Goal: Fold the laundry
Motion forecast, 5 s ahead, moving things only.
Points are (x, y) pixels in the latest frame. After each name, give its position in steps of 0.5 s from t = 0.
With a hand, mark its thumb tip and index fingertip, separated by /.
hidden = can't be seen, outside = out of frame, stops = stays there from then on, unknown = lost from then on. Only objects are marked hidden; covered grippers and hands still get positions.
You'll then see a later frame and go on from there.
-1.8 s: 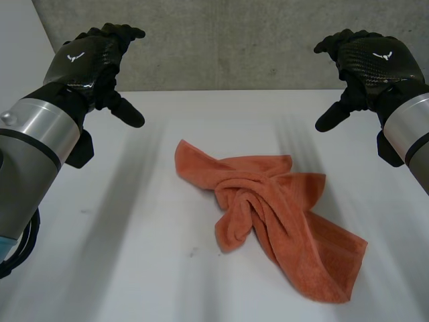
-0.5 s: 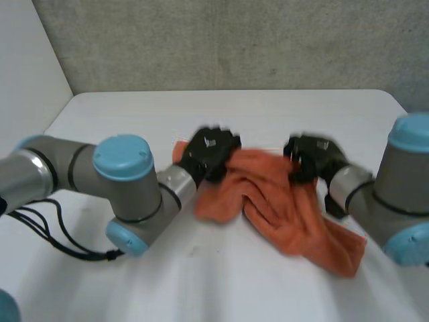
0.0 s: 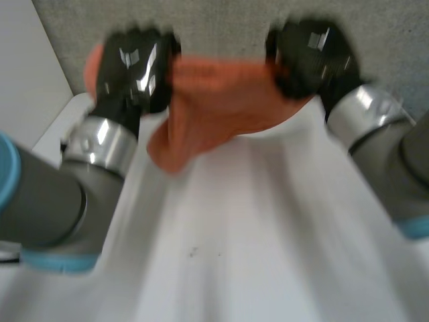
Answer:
orange towel: (211, 102) (228, 205) (227, 205) (225, 206) (214, 200) (192, 188) (184, 182) (181, 178) (187, 168) (217, 144) (212, 145)
left robot hand: (165, 94)/(176, 59) (164, 271)/(191, 212) (175, 255)/(195, 214) (174, 242)/(188, 217) (142, 206)/(151, 187) (94, 149)/(100, 133) (82, 142)/(88, 125) (79, 141)/(85, 124) (72, 132)/(78, 114) (57, 102)/(63, 81) (79, 131)/(86, 110)
right robot hand: (283, 86)/(271, 59) (274, 246)/(254, 221) (275, 233)/(249, 203) (275, 226)/(247, 193) (287, 215)/(266, 172) (298, 227)/(288, 172) (295, 207)/(287, 163) (301, 173)/(294, 148) (320, 135)/(312, 121) (373, 100)/(354, 68) (350, 129)/(334, 100)

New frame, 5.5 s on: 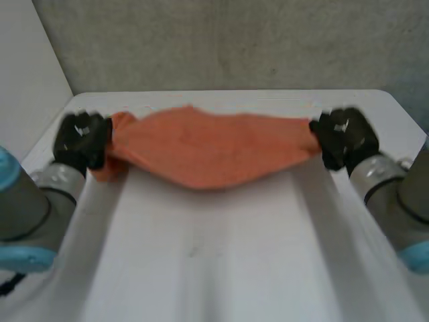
orange towel: (208, 146) (221, 163) (223, 167) (227, 195) (227, 191) (227, 177) (227, 180) (227, 180) (275, 186) (257, 188) (228, 189)
left robot hand: (102, 160)/(109, 140) (109, 210)/(122, 178) (101, 206)/(110, 191) (75, 218)/(84, 211) (82, 188)/(92, 176) (102, 149)/(113, 115) (104, 148)/(117, 84) (111, 186)/(120, 119) (112, 197)/(120, 129) (112, 196)/(120, 127) (131, 193)/(142, 125)
right robot hand: (326, 158)/(314, 132) (352, 195)/(343, 174) (357, 199)/(349, 181) (386, 233)/(359, 209) (367, 200)/(345, 176) (345, 141)/(334, 107) (357, 153)/(346, 95) (360, 200)/(353, 162) outside outside (200, 203)/(185, 172)

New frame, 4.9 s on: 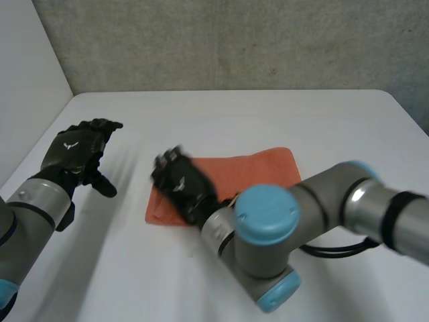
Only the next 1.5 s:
orange towel: (228, 189) (228, 189) (224, 187) (200, 191)
left robot hand: (113, 194)/(121, 125) (178, 191)/(197, 126) (142, 195)/(157, 132) (121, 194)/(132, 127)
right robot hand: (173, 201)/(156, 178) (287, 203)/(277, 154) (275, 190)/(262, 161) (169, 229)/(142, 197)

